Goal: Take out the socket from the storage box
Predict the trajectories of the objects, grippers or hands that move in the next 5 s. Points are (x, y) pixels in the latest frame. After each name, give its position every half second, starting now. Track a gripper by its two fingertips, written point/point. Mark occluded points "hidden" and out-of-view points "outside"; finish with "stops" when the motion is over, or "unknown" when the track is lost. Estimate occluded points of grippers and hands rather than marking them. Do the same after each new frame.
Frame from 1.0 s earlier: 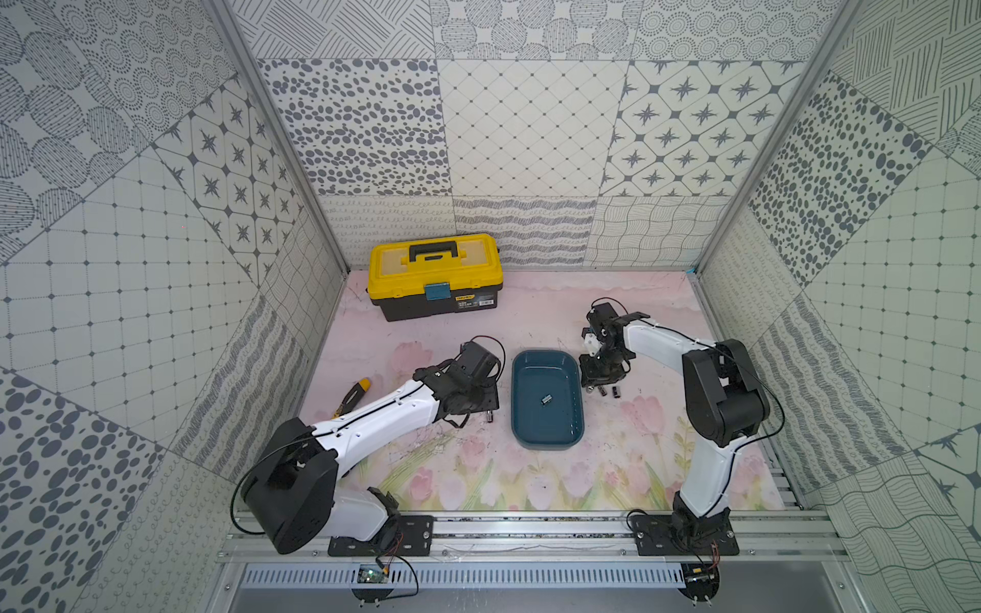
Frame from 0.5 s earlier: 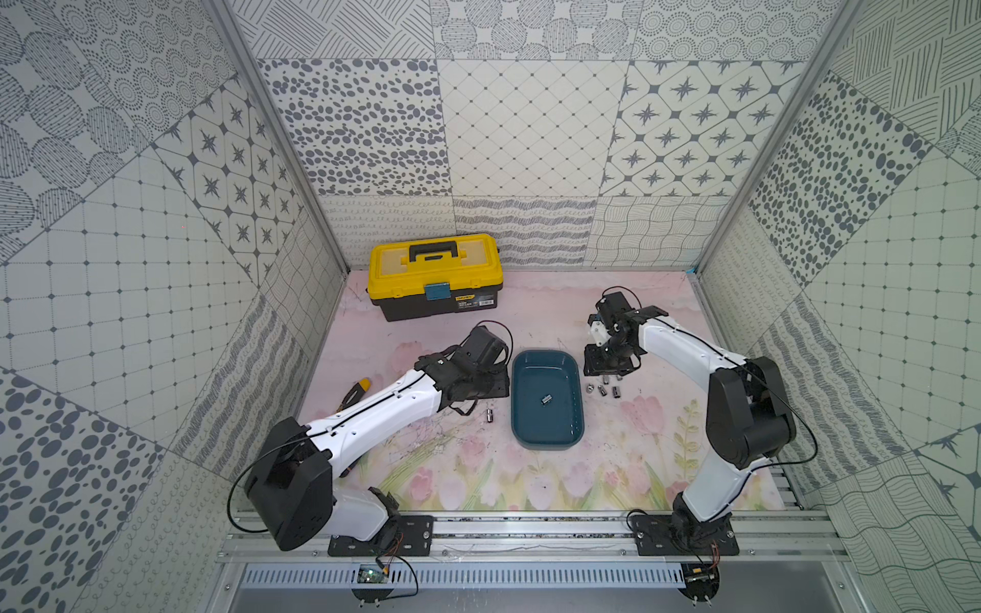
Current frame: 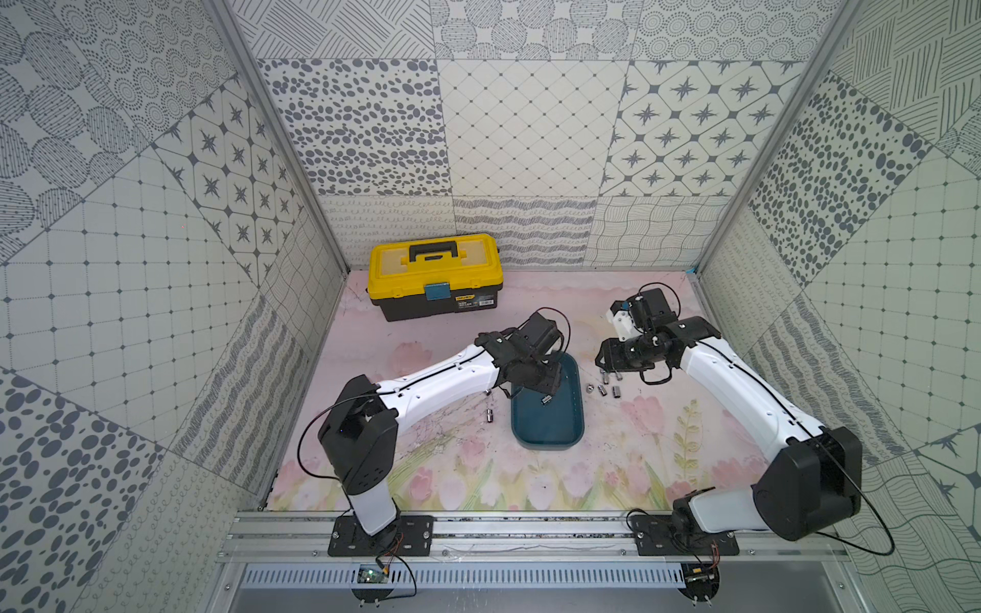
small metal socket: (547, 398) hidden hidden hidden hidden hidden hidden hidden hidden hidden (480, 400)
robot's left gripper: (540, 378)/(560, 383) (546, 395)/(564, 406) (541, 400)/(557, 411) (547, 403)/(553, 408) (546, 395)/(552, 399) (503, 374)/(511, 375) (472, 400)/(479, 400) (476, 403)/(483, 403) (474, 401)/(488, 401) (469, 383)/(489, 382) (406, 353)/(446, 345)
robot's right gripper: (597, 362)/(612, 362) (604, 368)/(621, 369) (606, 370)/(623, 372) (609, 370)/(625, 371) (609, 369)/(625, 371) (607, 369)/(623, 371) (606, 371)/(622, 373) (606, 371)/(622, 373) (606, 371)/(621, 373) (607, 369)/(623, 371) (632, 360)/(660, 365)

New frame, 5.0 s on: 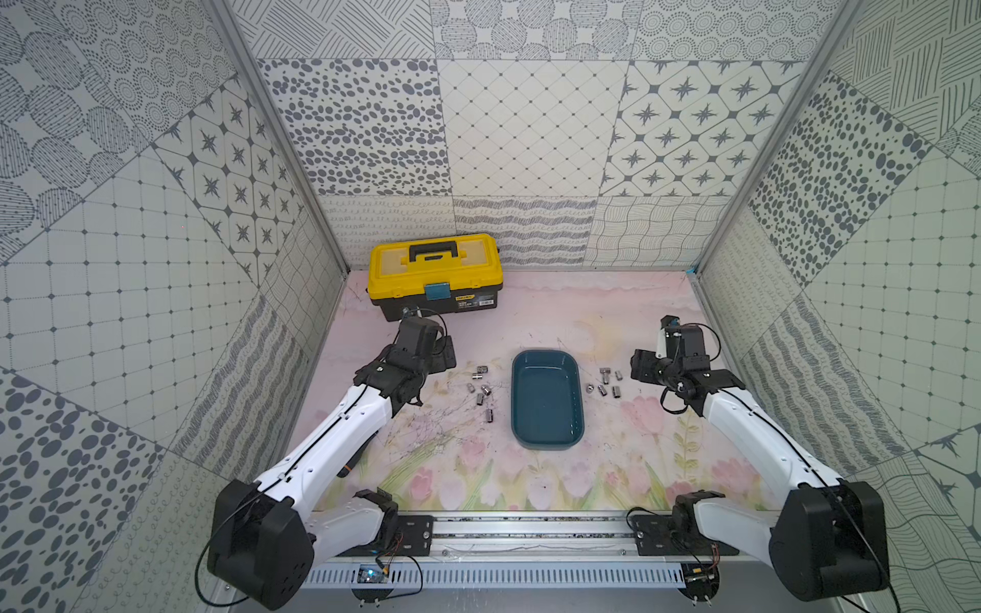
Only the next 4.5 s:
robot's left gripper: (406, 353)/(446, 345) (384, 377)/(423, 372) (397, 375)/(434, 374) (399, 363)/(435, 363) stops

